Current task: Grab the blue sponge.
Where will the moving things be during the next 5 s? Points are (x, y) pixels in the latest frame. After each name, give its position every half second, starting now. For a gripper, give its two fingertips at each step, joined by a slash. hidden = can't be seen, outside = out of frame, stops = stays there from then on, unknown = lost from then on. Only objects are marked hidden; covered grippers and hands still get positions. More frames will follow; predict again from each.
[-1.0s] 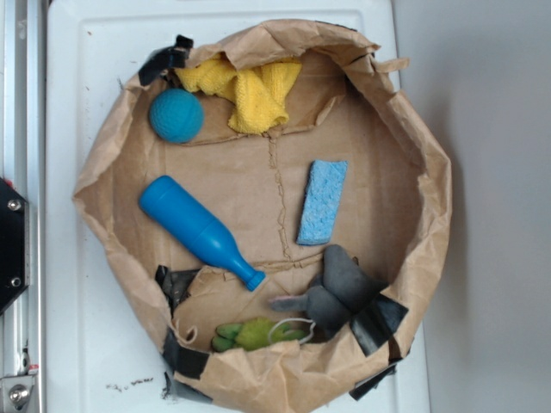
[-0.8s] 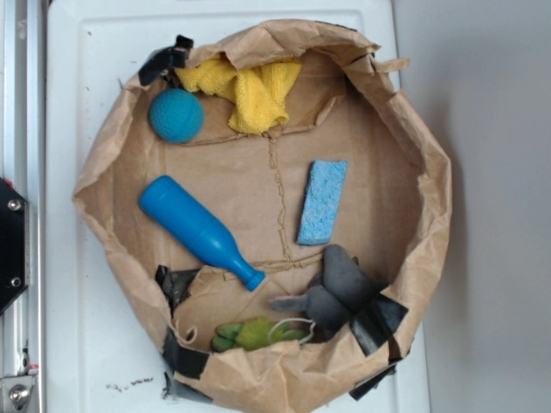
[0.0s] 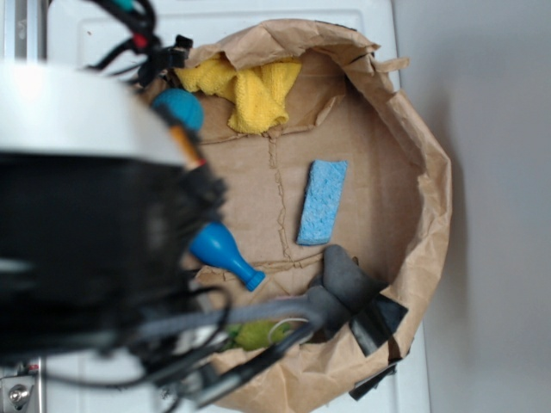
blue sponge: (322, 202) (322, 202) (322, 202) (322, 202) (322, 202) hidden hidden hidden hidden (296, 153) (260, 78)
black robot gripper: (159, 340)/(116, 267) (232, 288)/(181, 217) (290, 232)/(231, 168) (319, 214)/(246, 163) (349, 196)/(261, 158) (351, 206)/(272, 173) (354, 216)/(284, 188) (349, 217)/(294, 195) (339, 213)/(304, 197) (302, 170)/(280, 139) (257, 96)/(242, 65)

